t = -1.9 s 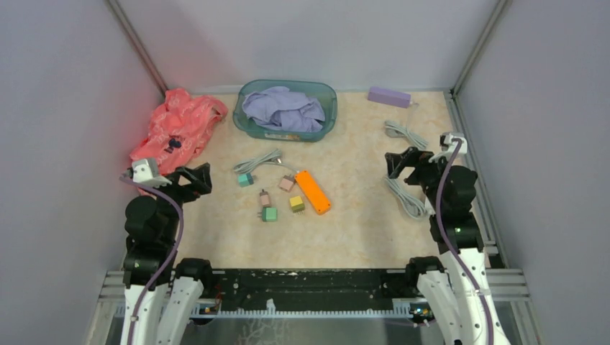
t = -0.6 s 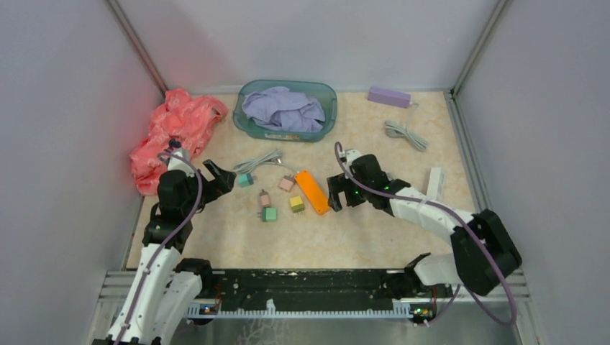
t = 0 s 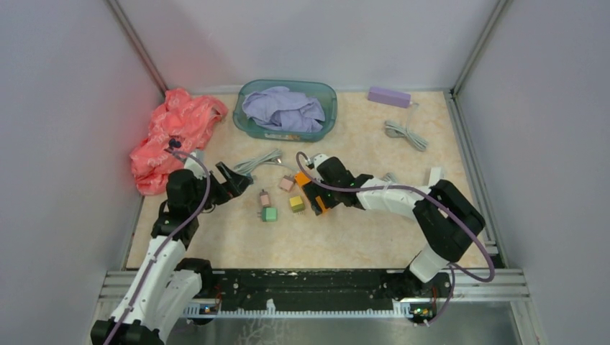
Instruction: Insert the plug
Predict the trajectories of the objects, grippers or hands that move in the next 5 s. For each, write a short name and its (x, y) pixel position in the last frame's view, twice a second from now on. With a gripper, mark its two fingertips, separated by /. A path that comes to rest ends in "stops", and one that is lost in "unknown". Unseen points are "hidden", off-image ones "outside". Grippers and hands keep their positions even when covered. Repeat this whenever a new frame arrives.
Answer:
orange power strip: (312, 193) (311, 192) (303, 193) (298, 193) (298, 191) (299, 186) (296, 178) (297, 175) (298, 176) (303, 181) (309, 186)
pink plug: (287, 183) (286, 183) (280, 186) (275, 189) hidden hidden (275, 189) stops
bundled grey power cord: (259, 162) (259, 161) (257, 161) (255, 161) (254, 161) (258, 157) (259, 147) hidden hidden hidden (268, 152)
robot's left gripper: (234, 186)/(251, 179) (248, 192)/(265, 185) (262, 194)/(278, 187) (274, 194)/(289, 185) (286, 194)/(297, 183) (294, 186)/(300, 180) (290, 174)/(296, 169) (291, 174)/(298, 168) (293, 175)/(299, 169) (286, 176)/(297, 166) (259, 167)/(279, 157)
robot's right gripper: (313, 207)/(332, 195) (313, 205)/(324, 198) (301, 207)/(313, 202) (298, 199)/(309, 197) (298, 200)/(308, 197) (302, 198)/(312, 195) (298, 196)/(317, 183) (291, 205)/(309, 184) (298, 194)/(308, 184) (301, 192)/(310, 184) (315, 187)/(321, 184)

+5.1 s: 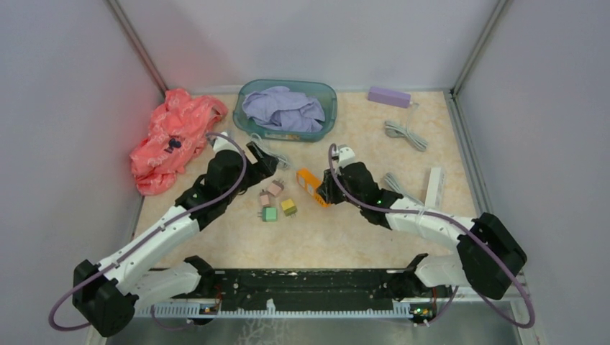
pink plug: (265, 199) (265, 199) (265, 199) hidden hidden hidden hidden hidden hidden (283, 180) (287, 181)
robot's left gripper: (257, 168)/(277, 159) (248, 188)/(270, 180) (245, 195)/(268, 187) (246, 197)/(269, 190) (249, 201)/(272, 195) (258, 199)/(277, 195) (266, 198)/(273, 196) (271, 191)/(277, 188) (274, 181)/(280, 176) (281, 181)/(286, 175) (289, 182)/(293, 176)
robot's right gripper: (319, 188)/(325, 186) (325, 193)/(329, 194) (322, 199)/(329, 201) (325, 198)/(337, 199) (320, 192)/(336, 187) (319, 194)/(337, 186) (316, 198)/(333, 188) (307, 198)/(325, 185) (302, 195)/(320, 177) (295, 193)/(308, 167) (288, 196)/(295, 172)

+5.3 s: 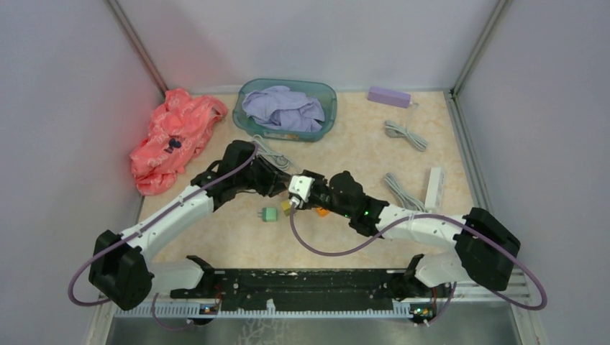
robot's left gripper: (290, 184)/(293, 177) (290, 185)/(293, 178) (290, 186)/(293, 179) (285, 192)/(291, 175) (267, 184)/(281, 168) (275, 183)/(290, 173) (286, 186)/(299, 179) (292, 192)/(303, 186) (297, 191)/(305, 186) stops
robot's right gripper: (289, 191)/(294, 175) (289, 190)/(293, 176) (292, 189)/(294, 180) (292, 192)/(295, 184) (300, 180)/(304, 174) (312, 172)/(318, 167) (313, 172)/(318, 168) (311, 175)/(317, 172) stops

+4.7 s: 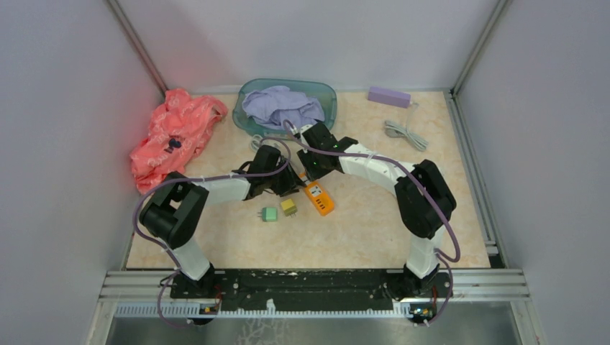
robot's left gripper: (299, 189)/(305, 185) (299, 189)/(305, 185) (299, 189)/(305, 185) (299, 189)/(305, 185) (299, 189)/(305, 185) (300, 189)/(305, 185) (299, 189)/(305, 186) (289, 187)/(301, 180) (267, 186)/(285, 179) (257, 186)/(279, 184) (263, 183)/(285, 183)
robot's right gripper: (309, 177)/(315, 174) (309, 179)/(315, 175) (309, 179)/(315, 175) (309, 179)/(315, 176) (309, 180)/(314, 176) (310, 179)/(315, 176) (308, 182)/(313, 178) (306, 180)/(311, 176) (303, 182)/(315, 173) (313, 174)/(333, 161) (327, 178)/(353, 164)

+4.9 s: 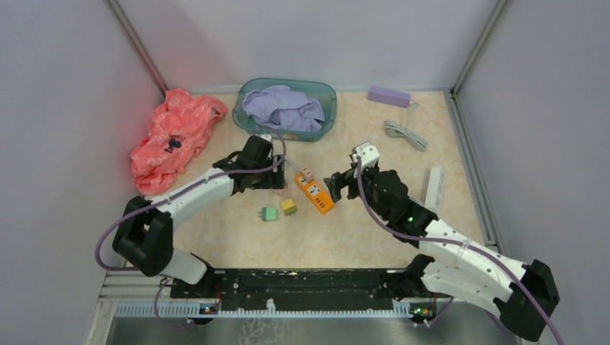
pink plug: (279, 188) (279, 188) (279, 188) (279, 188) (281, 186) (285, 181) (292, 176) (296, 173) stops
robot's left gripper: (261, 183)/(284, 183) (270, 178)/(291, 179) (273, 183)/(290, 185) (275, 185)/(287, 187) (277, 189)/(288, 189) (283, 177)/(293, 172) (288, 176)/(295, 168) (293, 174)/(296, 163) stops
robot's right gripper: (325, 178)/(350, 163) (331, 179)/(357, 167) (332, 179)/(358, 168) (332, 181)/(358, 169) (326, 183)/(352, 170) (318, 183)/(342, 170) (306, 178)/(329, 167) (295, 178)/(316, 167) (289, 174)/(306, 167) (290, 174)/(300, 170) (293, 174)/(299, 171)

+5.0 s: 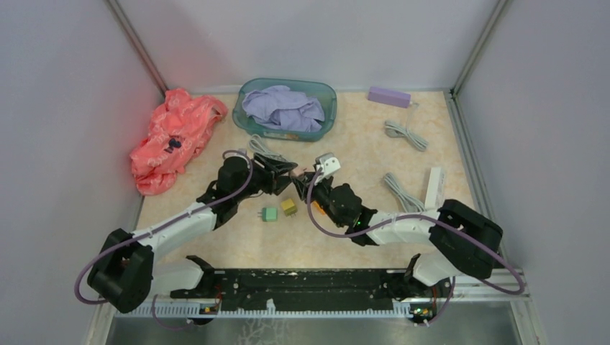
pink plug: (297, 172) (304, 172) (311, 177) (313, 180) (314, 184) stops
robot's left gripper: (294, 176)/(296, 164) (286, 183)/(297, 171) (285, 181)/(302, 176) (289, 185)/(304, 182) (292, 187)/(306, 185) (294, 186)/(306, 184) (296, 187)/(306, 184) (296, 187)/(306, 185) (296, 188)/(305, 185) (293, 189)/(304, 186) (280, 182)/(295, 178)
robot's right gripper: (294, 175)/(300, 172) (305, 176)/(311, 173) (314, 176)/(319, 172) (317, 184)/(322, 180) (319, 189)/(324, 185) (318, 187)/(323, 183) (317, 188)/(322, 184) (315, 186)/(320, 182) (315, 187)/(320, 184) (314, 186)/(319, 183) (308, 186)/(325, 174)

